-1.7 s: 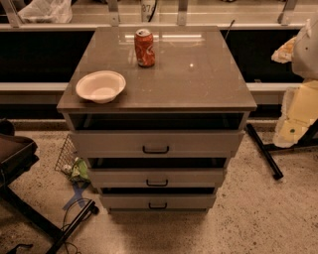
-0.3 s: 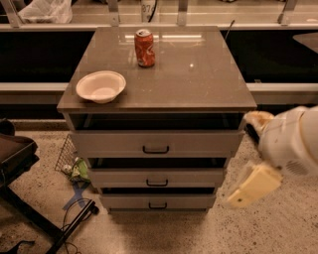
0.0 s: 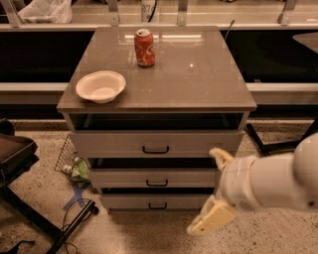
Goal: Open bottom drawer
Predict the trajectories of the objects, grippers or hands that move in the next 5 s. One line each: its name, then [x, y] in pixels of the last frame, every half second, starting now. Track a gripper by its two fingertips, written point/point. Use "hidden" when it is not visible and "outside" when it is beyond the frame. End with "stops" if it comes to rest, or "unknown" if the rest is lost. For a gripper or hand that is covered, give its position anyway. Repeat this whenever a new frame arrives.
robot gripper with yellowish fingers: [211, 151]/[189, 232] [200, 156]/[175, 223] [197, 158]/[170, 218] [190, 166]/[167, 225] [185, 174]/[169, 231] [184, 182]/[175, 236] [184, 185]/[177, 238] [186, 186]/[179, 238] [192, 187]/[187, 237] [198, 190]/[194, 238] [198, 192]/[194, 239]

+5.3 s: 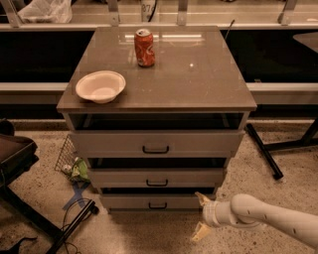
robot gripper with yellowish fingers: [196, 193]/[192, 240] [188, 195]/[183, 241] [185, 195]/[179, 239] [184, 194]/[177, 235] [183, 193]/[176, 234] [182, 192]/[174, 232] [181, 189]/[172, 226] [177, 190]/[170, 221] [173, 193]/[170, 211] [172, 197]/[171, 207] [173, 200]/[171, 210]

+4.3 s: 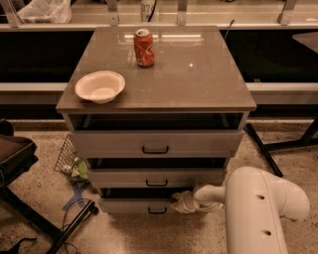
gray drawer with black handle: [157, 202] [157, 203] [157, 205] [157, 206] [157, 208] [158, 210] stops
robot gripper with yellowish fingers: [172, 196]/[171, 206] [173, 199]/[171, 209] [173, 203]/[172, 212] [173, 206]/[172, 216] [175, 210]/[174, 219] [175, 213]/[175, 222] [177, 216]/[176, 224] [179, 220]/[178, 226] [184, 231]/[184, 235] [191, 246]/[190, 249] [189, 244]/[189, 248]

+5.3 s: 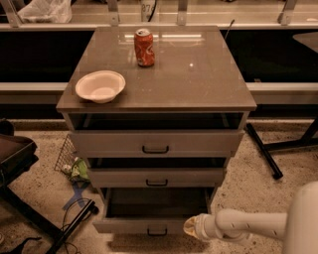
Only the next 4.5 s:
gray drawer with black handle: [158, 212] [158, 212] [158, 212] [158, 212] [157, 215] [157, 219] [157, 223] stops
robot gripper with yellowish fingers: [184, 226]/[184, 230] [179, 211]/[179, 214] [177, 206]/[177, 210] [177, 207]/[177, 210] [178, 213]/[177, 217] [178, 222]/[178, 226] [178, 230]/[178, 234] [178, 235]/[177, 240] [179, 230]/[177, 241] [179, 225]/[176, 243]

